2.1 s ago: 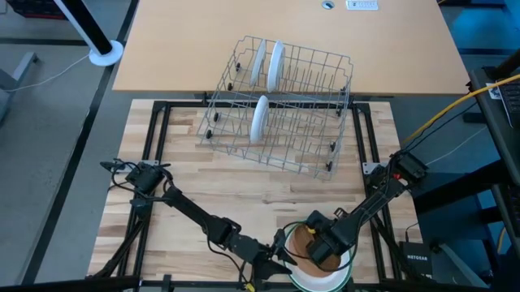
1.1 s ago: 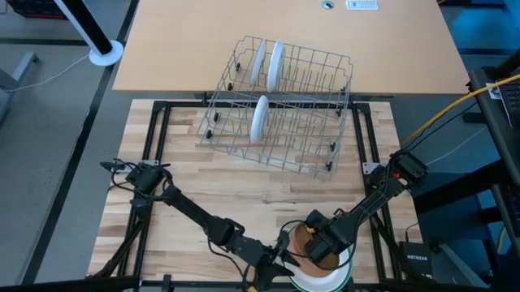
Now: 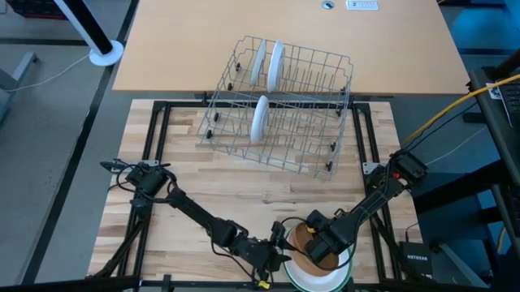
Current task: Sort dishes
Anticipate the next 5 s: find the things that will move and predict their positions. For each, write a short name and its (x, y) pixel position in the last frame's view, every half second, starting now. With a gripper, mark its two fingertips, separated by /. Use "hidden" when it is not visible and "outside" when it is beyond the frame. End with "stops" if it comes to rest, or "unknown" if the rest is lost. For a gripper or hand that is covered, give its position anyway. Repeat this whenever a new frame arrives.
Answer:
brown wooden plate: (313, 249) (313, 249) (314, 249) (314, 250) (316, 252) (317, 253) (317, 254) (318, 254) (318, 255) (319, 252) (320, 241)
robot's left gripper: (296, 246)/(293, 254) (294, 244)/(291, 251) (289, 238)/(287, 246) (292, 227)/(291, 234) (298, 236)/(294, 243) (300, 248)/(296, 254) (301, 248)/(296, 255) (302, 247)/(297, 253) (299, 250)/(298, 252) stops
robot's right gripper: (325, 235)/(325, 235) (325, 235)/(325, 235) (324, 235)/(324, 235) (324, 235)/(324, 235) (324, 234)/(324, 234) (324, 235)/(324, 235) (324, 235)/(324, 235) (324, 235)/(324, 235) (323, 235)/(324, 233) (324, 238)/(329, 232) (331, 216)/(336, 211)

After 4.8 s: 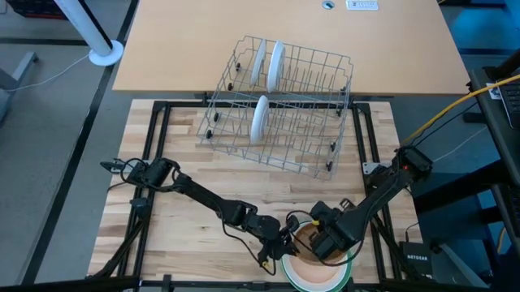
brown wooden plate: (319, 243) (322, 238) (321, 240) (322, 242) (323, 246) (321, 249) (314, 253) (310, 255) (310, 254) (308, 249) (306, 247)
robot's left gripper: (299, 252)/(298, 253) (307, 255)/(306, 255) (306, 254)/(306, 254) (302, 252)/(301, 252) (303, 252)/(302, 253) (296, 261)/(296, 261) (287, 260)/(286, 260) (290, 257)/(283, 262) (289, 252)/(284, 256) (287, 254)/(285, 255) (285, 260)/(285, 260)
robot's right gripper: (327, 226)/(332, 220) (327, 213)/(331, 207) (322, 211)/(327, 204) (337, 226)/(342, 220) (348, 239)/(354, 234) (340, 225)/(345, 220) (340, 225)/(345, 219) (340, 225)/(344, 219) (335, 230)/(339, 224) (334, 229)/(339, 223) (326, 217)/(331, 210)

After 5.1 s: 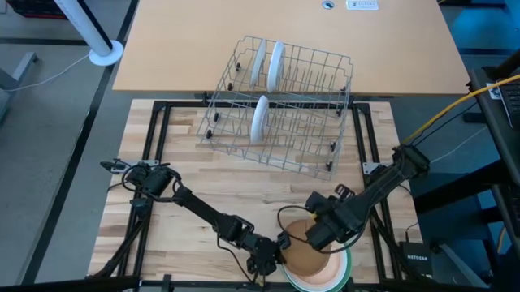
brown wooden plate: (305, 247) (308, 231) (296, 164) (256, 88) (253, 94) (250, 101) (247, 108) (245, 106) (243, 105) (241, 102) (235, 106)
robot's left gripper: (286, 262)/(285, 262) (296, 255)/(296, 255) (296, 195)/(296, 195) (267, 109)/(267, 109) (259, 103)/(259, 103) (255, 107)/(255, 107) (254, 109)/(255, 109) (248, 109)/(249, 109) (245, 106)/(246, 107) (241, 98)/(242, 98) (232, 99)/(235, 99)
robot's right gripper: (323, 213)/(328, 207) (323, 186)/(327, 179) (338, 149)/(342, 141) stops

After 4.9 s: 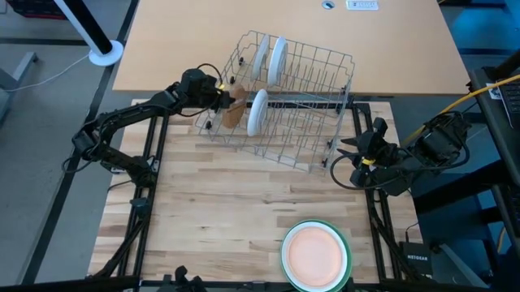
robot's left gripper: (233, 100)/(235, 100) (230, 93)/(235, 94) (235, 82)/(240, 84) (265, 131)/(263, 138) (275, 205)/(271, 216) (296, 242)/(291, 251) (299, 254)/(294, 263) (297, 255)/(292, 263) stops
robot's right gripper: (338, 150)/(341, 141) (338, 149)/(341, 141) (338, 149)/(341, 141) (338, 149)/(341, 141) (331, 160)/(335, 153) (335, 211)/(338, 204) (337, 240)/(340, 233) (339, 248)/(342, 241) (335, 249)/(338, 243) (330, 257)/(333, 250) (331, 250)/(335, 244)

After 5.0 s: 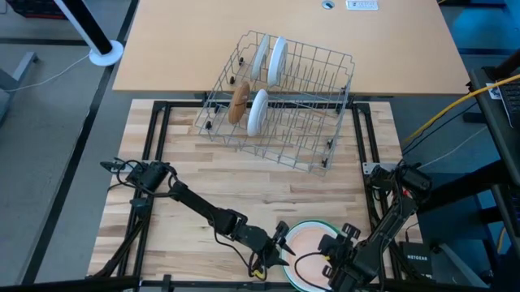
pink plate: (314, 255) (314, 255) (313, 259) (307, 257) (301, 250) (299, 247) (298, 246) (298, 246) (297, 247) (296, 249) (295, 251)
large white plate: (314, 257) (314, 257) (312, 260) (305, 258) (299, 250) (296, 245) stops
green plate: (316, 256) (316, 256) (313, 260) (306, 258) (299, 251) (297, 246) stops
robot's left gripper: (295, 255)/(290, 264) (295, 255)/(290, 264) (295, 255)/(290, 264) (295, 255)/(290, 264) (295, 252)/(290, 260) (286, 254)/(280, 262) (282, 247)/(276, 253) (279, 244)/(273, 248) (276, 238)/(269, 241) (278, 243)/(272, 245) (274, 249)/(274, 249)
robot's right gripper: (331, 250)/(335, 244) (331, 244)/(335, 238) (328, 248)/(330, 243) (319, 246)/(319, 246) (312, 226)/(313, 226) (311, 226)/(311, 225) (313, 225)/(314, 225) (313, 224)/(314, 223) (312, 224)/(312, 224) (309, 227)/(310, 226) (309, 227)/(309, 226)

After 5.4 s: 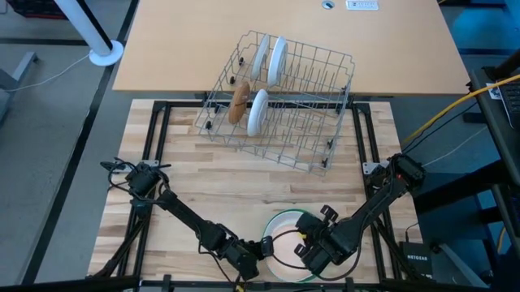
pink plate: (294, 252) (295, 236) (295, 219) (291, 175) (279, 115) (279, 106) (279, 109) (278, 111) (277, 113) stops
robot's left gripper: (273, 252)/(272, 252) (277, 259)/(277, 259) (284, 258)/(284, 258) (285, 205)/(285, 205) (282, 131)/(282, 131) (277, 116)/(277, 116) (281, 121)/(281, 121) (279, 123)/(280, 123) (275, 123)/(276, 123) (273, 120)/(273, 121) (271, 117)/(273, 121)
robot's right gripper: (306, 231)/(307, 228) (307, 226)/(312, 219) (301, 206)/(305, 197) (316, 177)/(320, 166) (334, 145)/(339, 134) (348, 127)/(353, 117) (353, 120)/(359, 110) (352, 125)/(357, 114) (351, 127)/(356, 115) stops

